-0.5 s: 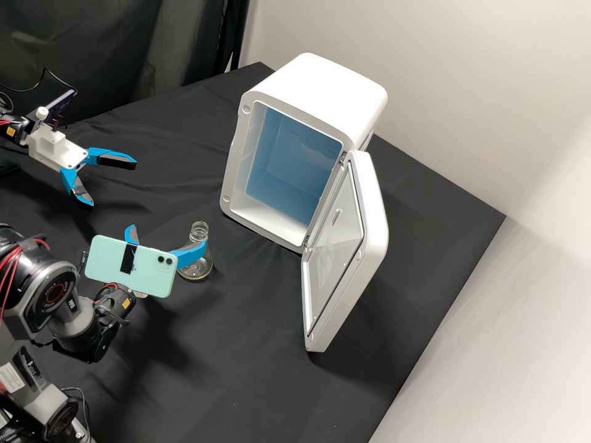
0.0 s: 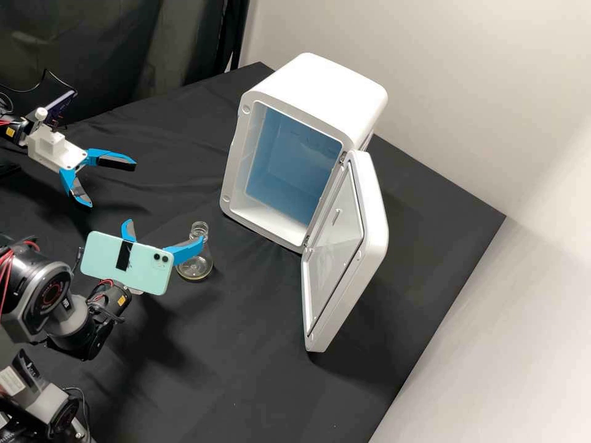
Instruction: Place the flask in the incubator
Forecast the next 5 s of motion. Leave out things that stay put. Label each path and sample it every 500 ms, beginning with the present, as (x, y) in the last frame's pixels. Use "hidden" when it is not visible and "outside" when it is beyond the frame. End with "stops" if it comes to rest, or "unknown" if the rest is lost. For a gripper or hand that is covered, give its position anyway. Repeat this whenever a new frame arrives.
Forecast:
robot's right gripper: (171, 250) (176, 243) (187, 234) (213, 252) (223, 259) (217, 258) (217, 258) (217, 258) (236, 253) (241, 251) (247, 240)

